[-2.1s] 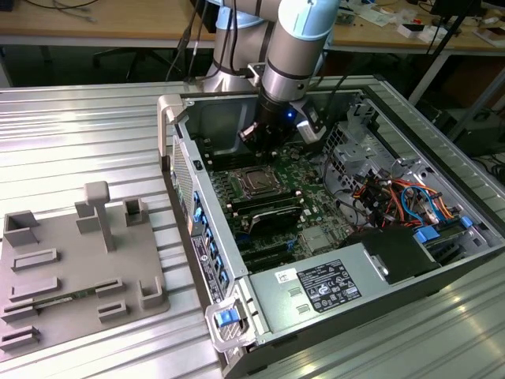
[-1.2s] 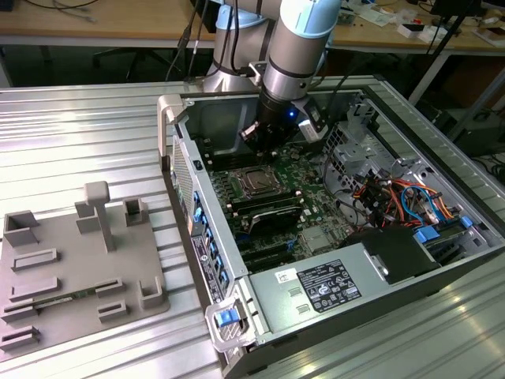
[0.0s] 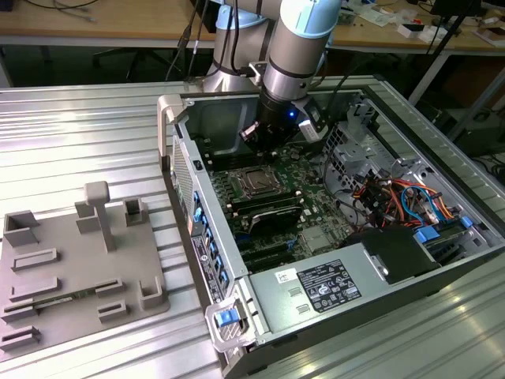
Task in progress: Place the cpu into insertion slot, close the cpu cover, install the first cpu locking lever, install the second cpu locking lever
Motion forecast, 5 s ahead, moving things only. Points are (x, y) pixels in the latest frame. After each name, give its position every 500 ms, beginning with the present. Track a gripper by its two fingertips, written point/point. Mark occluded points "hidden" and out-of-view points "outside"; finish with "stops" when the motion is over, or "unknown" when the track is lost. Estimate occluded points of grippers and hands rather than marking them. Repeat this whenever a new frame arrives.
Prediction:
gripper: (264, 157)/(263, 157) (266, 157)/(266, 157) (267, 155)/(267, 155) (268, 154)/(268, 155) (272, 161)/(272, 162) (279, 162)/(279, 162) (284, 161)/(283, 161) (285, 163)/(284, 163) (288, 169)/(288, 169) (291, 175)/(291, 175) (288, 176)/(288, 176)

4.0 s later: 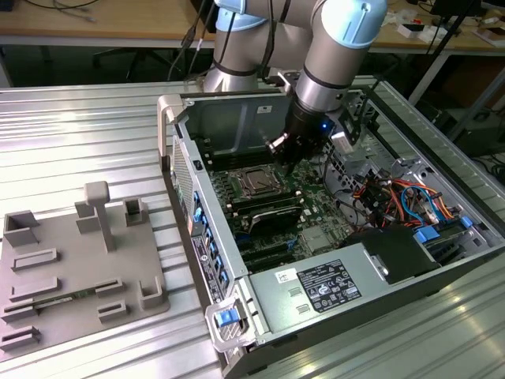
gripper: (288, 169)/(288, 169) (291, 175)/(291, 175) (288, 176)/(288, 176) (290, 180)/(290, 180) (288, 182)/(288, 182) (286, 182)/(286, 182) (279, 184)/(279, 184) (274, 185)/(274, 185) (266, 187)/(266, 187) (260, 188)/(260, 188) (258, 189)/(258, 189)

